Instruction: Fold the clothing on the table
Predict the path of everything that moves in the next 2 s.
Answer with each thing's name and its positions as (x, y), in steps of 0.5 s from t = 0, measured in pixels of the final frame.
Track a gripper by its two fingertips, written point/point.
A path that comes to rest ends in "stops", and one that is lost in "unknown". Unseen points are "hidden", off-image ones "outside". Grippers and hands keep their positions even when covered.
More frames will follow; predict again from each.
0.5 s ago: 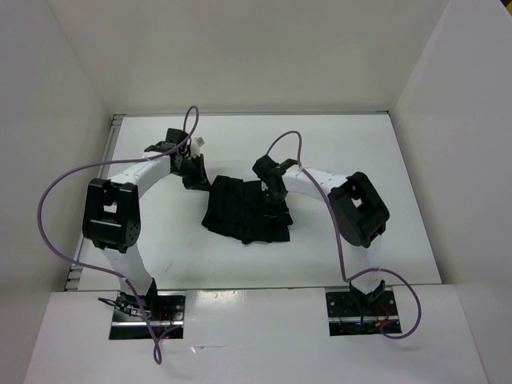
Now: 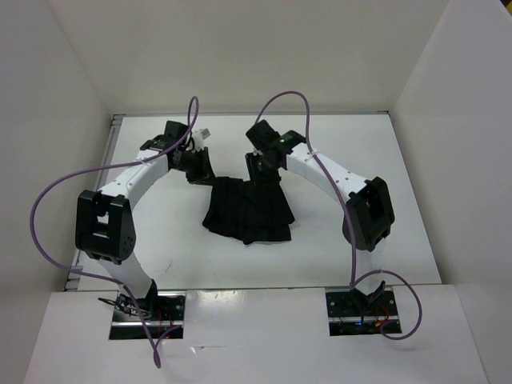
robot's left gripper: (219, 185)/(219, 185) (223, 224)/(223, 224) (225, 220)/(225, 220) (206, 169)/(217, 169) (196, 183)/(208, 182)
robot's right gripper: (253, 191)/(262, 190) (251, 206)/(253, 205) (252, 213)/(256, 214) (298, 154)/(313, 159) (313, 180)/(328, 188)

